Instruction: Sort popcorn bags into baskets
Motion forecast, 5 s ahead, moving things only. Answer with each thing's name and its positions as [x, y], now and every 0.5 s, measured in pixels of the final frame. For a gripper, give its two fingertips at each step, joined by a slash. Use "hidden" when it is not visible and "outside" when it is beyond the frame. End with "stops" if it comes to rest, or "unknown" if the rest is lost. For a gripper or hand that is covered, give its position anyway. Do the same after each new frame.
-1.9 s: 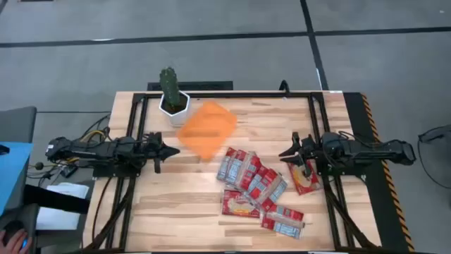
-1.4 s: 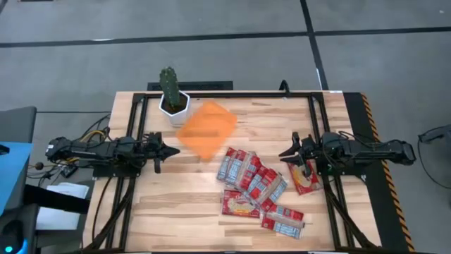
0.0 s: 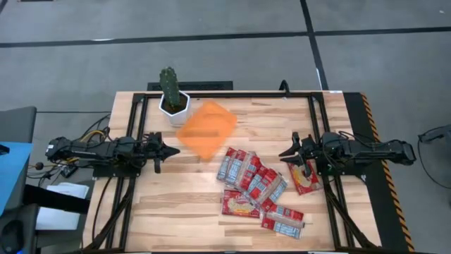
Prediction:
robot's left gripper: [180, 151]/[180, 151] [180, 150]/[180, 150] [177, 137]/[177, 137] [169, 125]/[168, 124] [182, 114]/[178, 117] [228, 162]/[225, 169] [225, 186]/[224, 194] [221, 172]/[226, 180] [224, 175]/[232, 181] [227, 173]/[236, 178] [232, 173]/[240, 176]
robot's right gripper: [280, 160]/[279, 156] [280, 160]/[279, 156] [280, 160]/[279, 156] [280, 160]/[279, 156] [280, 160]/[279, 155] [280, 158]/[279, 157] [294, 144]/[291, 142] [297, 150]/[298, 148] [291, 150]/[295, 145] [288, 145]/[292, 141] [287, 144]/[292, 140]

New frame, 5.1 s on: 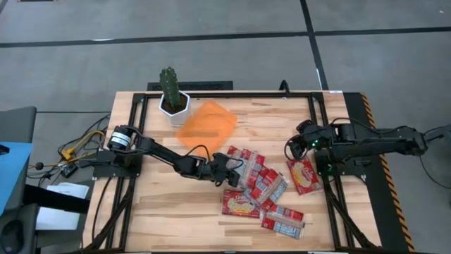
red popcorn bag: [249, 169] [249, 169] [249, 169] [249, 169] [248, 169] [245, 171] [246, 172] [238, 158] [225, 133] [217, 119] [216, 123]
robot's left gripper: [233, 173]/[240, 176] [236, 172]/[242, 174] [236, 173]/[242, 175] [237, 172]/[242, 174] [236, 172]/[243, 174] [237, 172]/[242, 174] [241, 176]/[241, 176] [252, 166]/[252, 166] [230, 121]/[230, 121] [213, 113]/[213, 113] [212, 111]/[212, 111]
robot's right gripper: [286, 145]/[290, 141] [271, 153]/[274, 149] [253, 165]/[255, 162] [261, 158]/[264, 155] [263, 159]/[264, 157] [254, 158]/[255, 156] [256, 155]/[257, 153] [273, 140]/[274, 138] [277, 135]/[279, 133] stops

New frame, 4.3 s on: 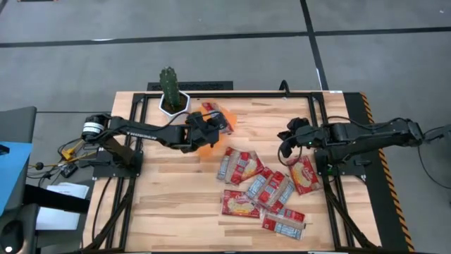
red popcorn bag: [218, 118] [217, 121] [216, 125] stops
red popcorn bag: [234, 166] [234, 166] [234, 166] [234, 166] [236, 166] [238, 166] [239, 168] [239, 174] [246, 171] [227, 149] [197, 132]
robot's left gripper: [217, 117]/[217, 117] [211, 108]/[211, 108] [215, 114]/[216, 114] [221, 122]/[228, 119] [222, 161]/[229, 163] [220, 170]/[228, 170] [233, 177]/[237, 177] [239, 182]/[239, 182] [244, 177]/[244, 177] [223, 153]/[223, 153] [199, 140]/[199, 140]
robot's right gripper: [277, 136]/[278, 134] [277, 134]/[278, 132] [277, 133]/[279, 132] [276, 138]/[278, 136] [273, 158]/[274, 156] [263, 168]/[265, 165] [254, 179]/[255, 177] [253, 185]/[254, 183] [259, 171]/[260, 169] [259, 155]/[260, 153] [258, 150]/[259, 148]

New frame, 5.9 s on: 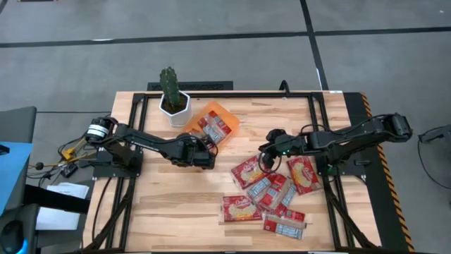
red popcorn bag: [249, 171] [249, 171] [249, 171] [251, 171] [246, 173] [242, 175] [239, 178] [236, 187] [240, 187] [243, 188] [240, 194]
red popcorn bag: [242, 208] [242, 208] [242, 208] [242, 208] [242, 208] [242, 208] [242, 209] [244, 214] [245, 217] [245, 220] [247, 227]
robot's left gripper: [199, 147]/[204, 144] [199, 146]/[209, 143] [225, 158]/[233, 160] [235, 172]/[243, 175] [233, 173]/[241, 176] [230, 179]/[239, 184] [224, 181]/[233, 188] [209, 181]/[220, 184] [219, 180]/[229, 184] [227, 183]/[236, 189] [233, 191]/[241, 196]
robot's right gripper: [258, 149]/[259, 147] [258, 150]/[259, 148] [266, 161]/[267, 159] [268, 166]/[270, 164] [262, 173]/[263, 170] [257, 177]/[257, 174] [252, 175]/[253, 173] [246, 189]/[246, 186] [252, 187]/[252, 184] [260, 189]/[260, 186] [252, 192]/[252, 189]

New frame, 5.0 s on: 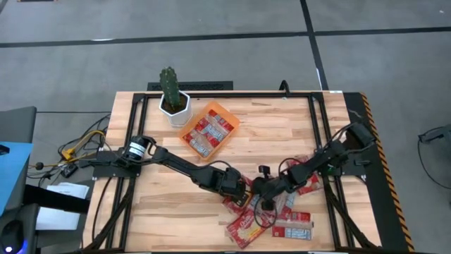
red popcorn bag: [240, 194] [241, 195] [242, 190] [230, 142] [218, 120] [211, 109] [217, 120] stops
red popcorn bag: [304, 175] [304, 175] [304, 175] [304, 175] [304, 175] [304, 175] [304, 175] [304, 175] [304, 175] [305, 174] [293, 171]
robot's left gripper: [233, 190]/[241, 196] [236, 193]/[238, 195] [239, 190]/[239, 190] [224, 135]/[225, 135] [213, 109]/[214, 109] [215, 114]/[215, 114] [214, 120]/[220, 118] [228, 125]/[238, 127] [232, 157]/[240, 161] [204, 181]/[211, 190] [192, 194]/[198, 201]
robot's right gripper: [253, 192]/[253, 189] [253, 188]/[253, 185] [266, 173]/[266, 170] [270, 159]/[270, 156] [269, 154]/[270, 151] [269, 155]/[270, 152] [269, 154]/[270, 151] [290, 153]/[292, 151] [301, 156]/[304, 154] [303, 160]/[305, 158] [278, 165]/[280, 163]

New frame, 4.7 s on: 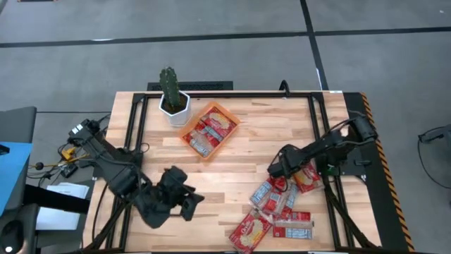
red popcorn bag: [305, 174] [283, 168] [283, 168] [265, 176] [246, 183] [244, 182] [242, 181] [238, 182] [235, 183] [236, 183] [245, 179]
red popcorn bag: [269, 193] [266, 197] [266, 198] [264, 200] [262, 203] [262, 203] [262, 203] [262, 203] [262, 203] [262, 203] [268, 203]
robot's left gripper: [197, 190]/[204, 198] [190, 193]/[197, 200] [196, 201]/[203, 207] [214, 203]/[220, 208] [212, 193]/[219, 197] [211, 186]/[219, 189] [216, 186]/[225, 189] [220, 187]/[229, 189] [224, 185]/[232, 188] [226, 187]/[234, 190] [233, 192]/[240, 195]
robot's right gripper: [299, 163]/[301, 161] [250, 171]/[251, 169] [272, 164]/[273, 162] [273, 168]/[273, 167] [239, 194]/[239, 194] [254, 175]/[255, 174] [255, 180]/[256, 179] [246, 183]/[246, 183] [249, 184]/[249, 184] [243, 179]/[243, 178] [244, 175]/[244, 174]

